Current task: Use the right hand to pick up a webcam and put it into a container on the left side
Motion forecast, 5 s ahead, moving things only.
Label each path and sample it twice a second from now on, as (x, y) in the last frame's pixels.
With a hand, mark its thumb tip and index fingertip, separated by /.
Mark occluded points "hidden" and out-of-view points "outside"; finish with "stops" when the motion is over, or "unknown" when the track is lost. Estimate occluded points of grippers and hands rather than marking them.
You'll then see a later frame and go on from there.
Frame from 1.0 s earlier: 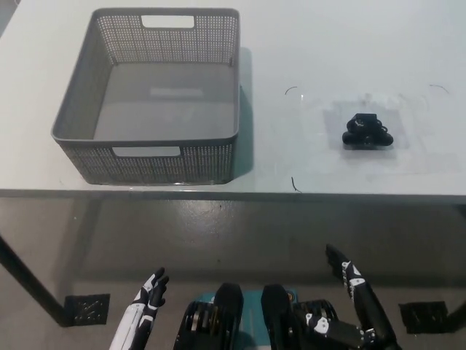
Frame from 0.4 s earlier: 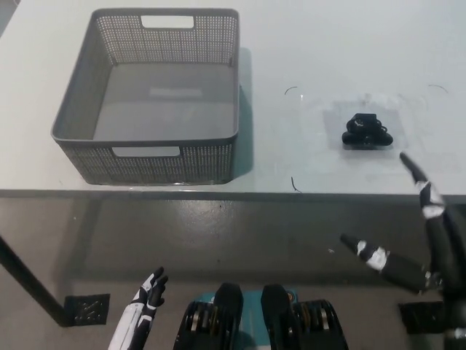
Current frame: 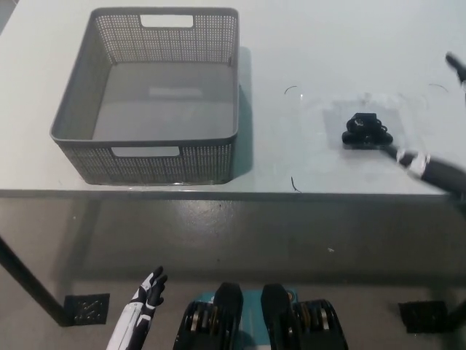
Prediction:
black webcam: (368, 131) (368, 131) (368, 131) (368, 131) (368, 131) (368, 131) (370, 129) (377, 120) (377, 80) (369, 32) hidden
left robot hand: (161, 282)/(160, 268) (164, 284)/(164, 270) (166, 287)/(167, 271) (167, 287)/(167, 272) (166, 287)/(166, 272) (165, 282)/(165, 267) (163, 277)/(163, 261) (160, 272)/(161, 255) (159, 266)/(160, 249) (160, 264)/(161, 246) (163, 265)/(165, 246)
right robot hand: (382, 147)/(449, 55) (348, 68)/(393, 0) (335, 97)/(364, 41) (337, 118)/(365, 70) (328, 133)/(354, 90) (331, 136)/(353, 99) (345, 135)/(357, 103) (361, 127)/(367, 104) (358, 87)/(369, 63) (349, 38)/(361, 9) outside

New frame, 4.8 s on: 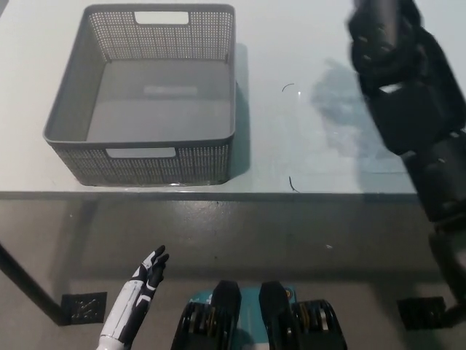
black webcam: hidden hidden (143, 31) (166, 75) (170, 84) (174, 92) stops
left robot hand: (162, 264)/(163, 246) (165, 266)/(168, 246) (170, 265)/(172, 243) (176, 264)/(178, 239) (180, 262)/(181, 237) (183, 260)/(183, 235) (183, 263)/(183, 238) (181, 264)/(180, 242) (173, 258)/(174, 237) (167, 253)/(168, 232) (167, 254)/(168, 233)
right robot hand: outside (138, 0)/(149, 0) (128, 41)/(136, 7) (151, 83)/(159, 50) (133, 55)/(154, 22) outside outside (289, 174)/(333, 90) (296, 237)/(339, 164) (303, 298)/(343, 238) (302, 295)/(341, 235)

